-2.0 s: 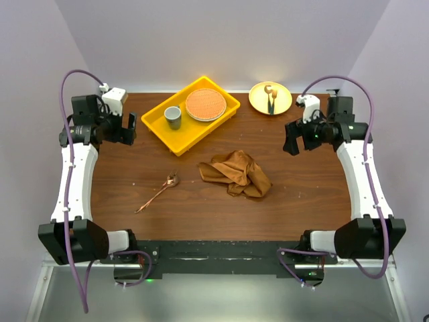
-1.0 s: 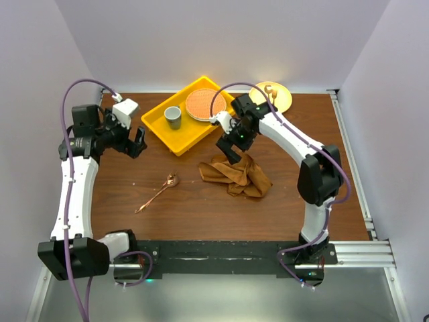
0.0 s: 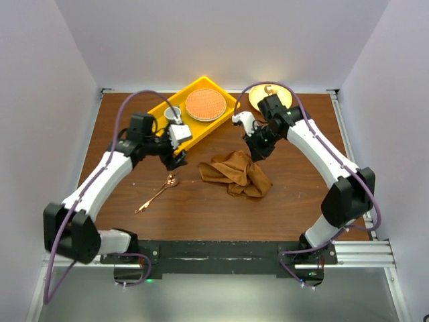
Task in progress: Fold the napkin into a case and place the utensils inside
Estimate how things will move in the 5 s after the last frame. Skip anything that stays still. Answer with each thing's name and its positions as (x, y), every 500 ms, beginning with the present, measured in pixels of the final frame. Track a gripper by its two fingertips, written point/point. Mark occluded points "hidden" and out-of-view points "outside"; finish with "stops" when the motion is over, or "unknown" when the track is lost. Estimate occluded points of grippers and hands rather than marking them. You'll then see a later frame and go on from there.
brown cloth napkin: (237, 174) (237, 174) (239, 174) (234, 172) (221, 168) (217, 170) (216, 171) (221, 170) (235, 165) (243, 170) (243, 171)
robot's left gripper: (180, 145)/(187, 162) (195, 157)/(198, 172) (203, 164)/(204, 169) (202, 153)/(202, 153) (185, 130)/(185, 130) (185, 142)/(185, 142) (180, 147)/(180, 147) (178, 148)/(178, 148) (172, 135)/(172, 135) (169, 164)/(169, 164) (171, 170)/(171, 170)
robot's right gripper: (253, 160)/(253, 160) (260, 157)/(261, 156) (262, 153)/(276, 137) (262, 150)/(279, 132) (258, 157)/(271, 135) (238, 143)/(251, 131) (222, 139)/(231, 126) (225, 142)/(226, 142) (291, 152)/(291, 152) (296, 183)/(301, 168) (245, 134)/(254, 121)

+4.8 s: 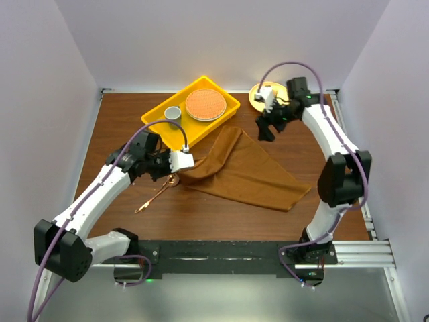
brown cloth napkin: (243, 171) (243, 171) (243, 171) (250, 149) (256, 134) (262, 125) (257, 165) (248, 186) (245, 189) (254, 185) (276, 174)
robot's left gripper: (171, 171)/(171, 171) (172, 169)/(172, 169) (173, 167)/(173, 167) (178, 153)/(178, 153) (181, 68)/(181, 68) (152, 86)/(152, 86) (187, 85)/(187, 85) (207, 105)/(219, 121) (200, 135)/(205, 145) (199, 145)/(203, 154) (195, 141)/(201, 151)
robot's right gripper: (259, 139)/(268, 125) (230, 131)/(241, 121) (234, 133)/(238, 129) (247, 122)/(247, 122) (311, 50)/(311, 50) (354, 86)/(354, 86) (344, 97)/(344, 97) (306, 127)/(329, 122) (290, 149)/(304, 143) (282, 163)/(292, 157) (310, 147)/(320, 141)

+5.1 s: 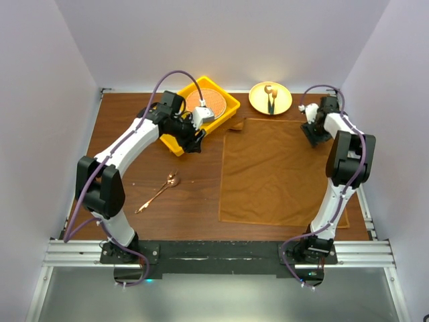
robot's left gripper: (196, 142)/(201, 151) (217, 155)/(217, 155) (243, 138)/(244, 140) (247, 130)/(249, 131) (234, 117)/(237, 119) (232, 143)/(235, 155) (226, 206)/(221, 218) (238, 191)/(236, 197) (233, 181)/(233, 183) (224, 194)/(223, 197) (218, 130)/(223, 142)
robot's right gripper: (314, 147)/(326, 141) (307, 148)/(317, 143) (288, 179)/(295, 176) (294, 187)/(301, 184) (297, 194)/(304, 190) (298, 181)/(309, 173) (325, 207)/(334, 196) (323, 195)/(333, 187) (323, 168)/(337, 164) (324, 155)/(339, 154) (328, 130)/(341, 132)

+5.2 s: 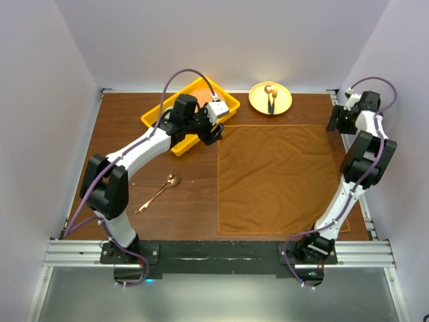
brown cloth napkin: (280, 180) (280, 180) (280, 180) (281, 179) (281, 181) (281, 191) stops
robot's left gripper: (215, 125)/(222, 137) (212, 121)/(220, 133) (209, 122)/(217, 133) (209, 122)/(217, 134) (203, 116)/(215, 130) (201, 137)/(207, 152) (214, 158)/(213, 166) (220, 176)/(217, 184) (222, 182)/(220, 189) (224, 180)/(222, 185) (225, 177)/(224, 181)
robot's right gripper: (327, 130)/(339, 132) (322, 124)/(332, 125) (319, 125)/(327, 126) (318, 126)/(318, 126) (316, 136)/(316, 136) (325, 174)/(325, 174) (335, 171)/(335, 171) (331, 179)/(331, 179) stops

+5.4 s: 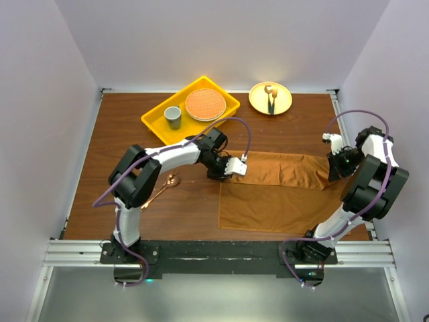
brown cloth napkin: (282, 192) (282, 191) (282, 191) (281, 191) (281, 192) (280, 196) (278, 192) (277, 191) (277, 192) (274, 184) (266, 173)
robot's left gripper: (226, 176)/(224, 181) (224, 178)/(223, 179) (223, 177)/(223, 178) (222, 175)/(221, 178) (221, 175)/(221, 175) (217, 189)/(217, 189) (212, 174)/(212, 174) (210, 165)/(210, 165) (217, 196)/(217, 196) (217, 171)/(217, 171) (210, 163)/(210, 163)
robot's right gripper: (330, 180)/(330, 180) (330, 180)/(330, 180) (330, 179)/(330, 179) (330, 179)/(330, 179) (330, 179)/(330, 179) (330, 186)/(330, 186) (323, 190)/(323, 190) (321, 169)/(321, 169) (323, 190)/(323, 190) (321, 185)/(321, 185) (321, 170)/(321, 170)

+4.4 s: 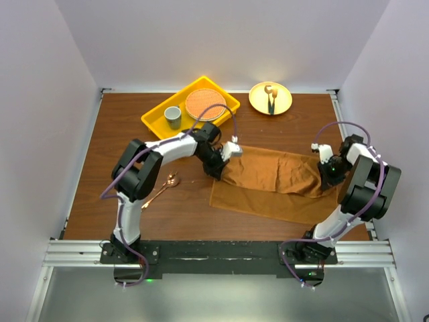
brown cloth napkin: (276, 186) (267, 174) stops
robot's left gripper: (219, 178)/(219, 178) (212, 162)/(212, 162) (204, 170)/(204, 170) (206, 184)/(206, 184) (205, 183)/(205, 183) (205, 184)/(205, 184) (206, 180)/(207, 188) (207, 145)/(217, 164) (218, 139)/(227, 157) (222, 133)/(231, 151) (221, 133)/(230, 151)
robot's right gripper: (322, 189)/(322, 189) (320, 170)/(320, 170) (320, 182)/(320, 182) (319, 192)/(319, 192) (321, 190)/(321, 190) (321, 194)/(321, 194) (318, 188)/(328, 181) (317, 177)/(327, 173) (321, 163)/(330, 161) (321, 160)/(327, 159) (324, 157)/(324, 157)

